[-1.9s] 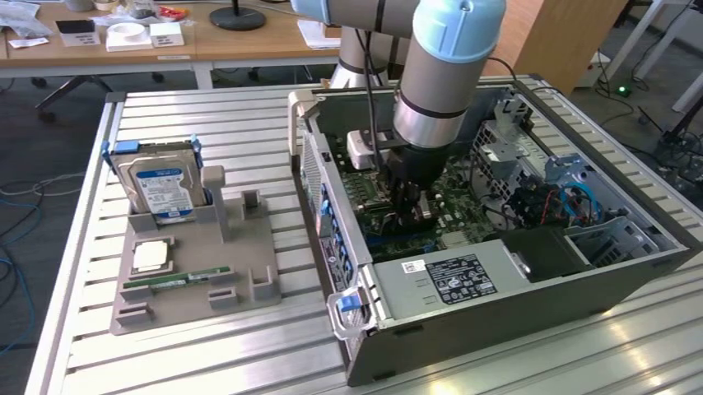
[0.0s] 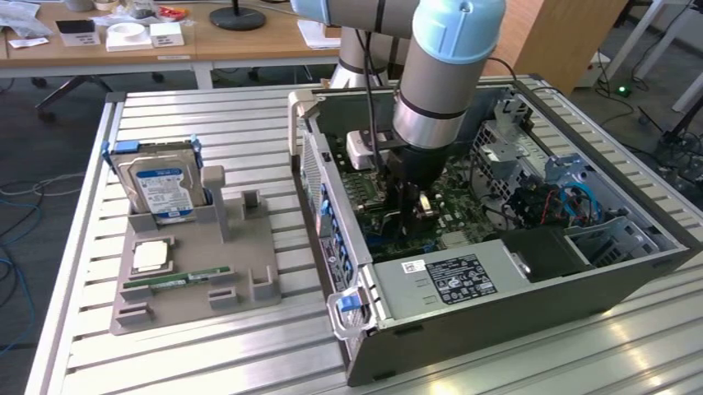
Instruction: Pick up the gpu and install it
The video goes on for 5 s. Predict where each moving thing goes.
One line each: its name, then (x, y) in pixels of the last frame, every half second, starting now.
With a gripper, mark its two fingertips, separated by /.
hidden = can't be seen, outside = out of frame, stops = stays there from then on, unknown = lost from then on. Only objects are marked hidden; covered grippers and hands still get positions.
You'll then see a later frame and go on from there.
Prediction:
gripper: (390, 209)/(401, 237) (390, 209)/(401, 237) (391, 205)/(403, 232) (393, 197)/(405, 225) (396, 188)/(408, 216) (399, 177)/(412, 206) (401, 167)/(415, 196) (404, 160)/(418, 188) stops

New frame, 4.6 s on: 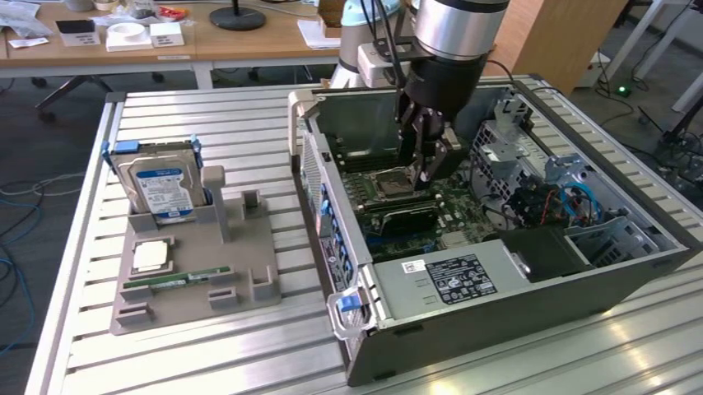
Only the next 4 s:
gripper: (404, 160)/(418, 188) (404, 160)/(417, 188) (406, 166)/(415, 184) (408, 173)/(411, 178) (410, 175)/(410, 175) (410, 175)/(410, 175) (409, 178)/(409, 178) (407, 183)/(408, 183) (406, 187)/(406, 188)

